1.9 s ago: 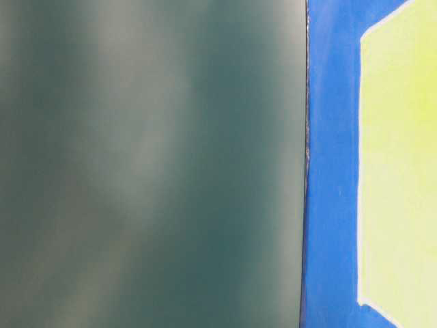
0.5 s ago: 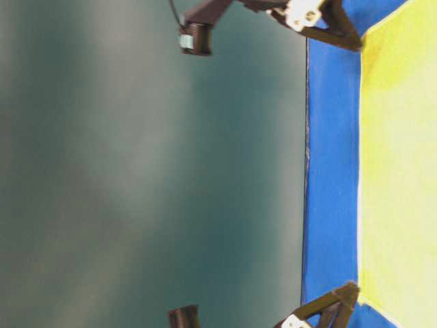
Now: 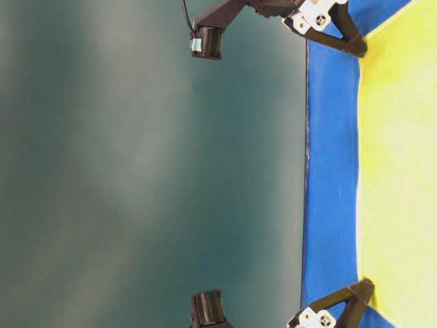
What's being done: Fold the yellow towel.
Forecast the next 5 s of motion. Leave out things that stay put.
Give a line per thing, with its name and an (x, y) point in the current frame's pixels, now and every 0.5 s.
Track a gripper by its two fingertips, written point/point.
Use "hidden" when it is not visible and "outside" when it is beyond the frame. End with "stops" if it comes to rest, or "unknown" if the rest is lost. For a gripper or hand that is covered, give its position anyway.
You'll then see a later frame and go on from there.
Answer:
yellow towel: (413, 167) (406, 167) (399, 165) (412, 158) (425, 160) (430, 164) (430, 164) (430, 164) (432, 160) (431, 157) (416, 167)
left gripper: (371, 284)/(367, 282) (349, 290)/(346, 287) (341, 291)/(338, 288) (381, 313)/(377, 311) outside outside outside (427, 327)/(401, 316) (432, 326)/(426, 317) (436, 327)/(431, 324) outside
right gripper: (365, 51)/(362, 54) (344, 50)/(342, 53) (335, 43)/(333, 46) (357, 18)/(353, 22) outside outside outside (400, 3)/(382, 7) (431, 3)/(412, 7) (427, 1)/(423, 4) (396, 1)/(392, 4)

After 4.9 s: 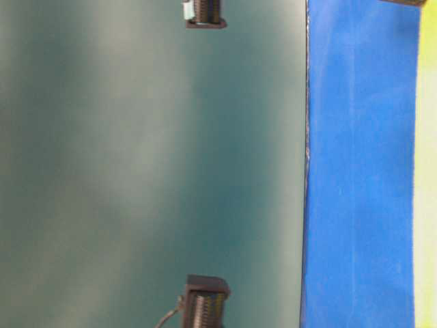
yellow towel: (428, 167) (373, 167) (359, 134) (345, 101) (335, 70) (337, 45) (348, 19) (386, 81) (393, 113) (394, 109) (394, 116)
left gripper: outside (300, 316)/(296, 312) (270, 228)/(264, 223) (240, 138)/(232, 133) (222, 58)/(212, 53) (246, 22)/(236, 16) outside (408, 91)/(399, 85) (433, 136)/(424, 129) (409, 147)/(384, 142) (312, 230)/(289, 212)
right gripper: (424, 1)/(420, 3) (299, 1)/(294, 5) (270, 32)/(267, 36) (243, 64)/(240, 67) (224, 90)/(221, 94) (230, 90)/(228, 93) (237, 68)/(233, 72) (272, 124)/(269, 128) (292, 152)/(289, 156) (297, 149)/(291, 150) (276, 108)/(268, 107)

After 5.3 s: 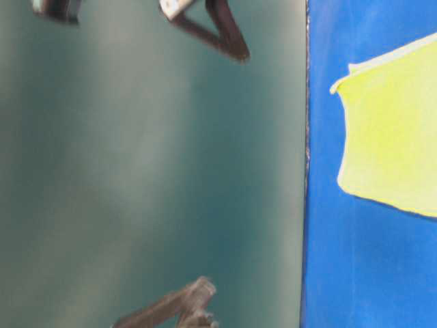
yellow towel: (394, 130) (394, 130) (394, 130) (394, 130) (395, 130) (395, 130) (393, 129) (383, 128) (393, 124) (415, 118) (422, 118)
left gripper: (213, 321)/(209, 284) (210, 319)/(205, 303) (233, 290)/(227, 286) (296, 219)/(291, 217) (344, 187)/(341, 185) (358, 187)/(355, 183) (352, 188)/(349, 185) (331, 188)/(328, 185) (362, 194)/(358, 189) (427, 218)/(425, 213) (436, 234)/(434, 224)
right gripper: (247, 57)/(240, 57) (236, 23)/(231, 24) (254, 20)/(249, 22) (315, 66)/(311, 69) (360, 79)/(357, 83) (361, 80)/(358, 84) (355, 79)/(353, 83) (332, 75)/(329, 79) (351, 56)/(347, 61) (425, 24)/(422, 30) (436, 19)/(434, 25)

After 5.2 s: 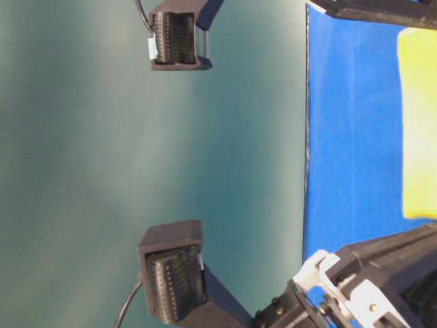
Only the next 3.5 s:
left gripper: (436, 239)/(434, 228) (361, 268)/(356, 257) (285, 297)/(278, 287) (239, 315)/(230, 305) outside outside outside outside
right gripper: (436, 19)/(435, 25) (356, 12)/(353, 15) (276, 4)/(272, 6) (227, 0)/(222, 1) outside outside outside outside

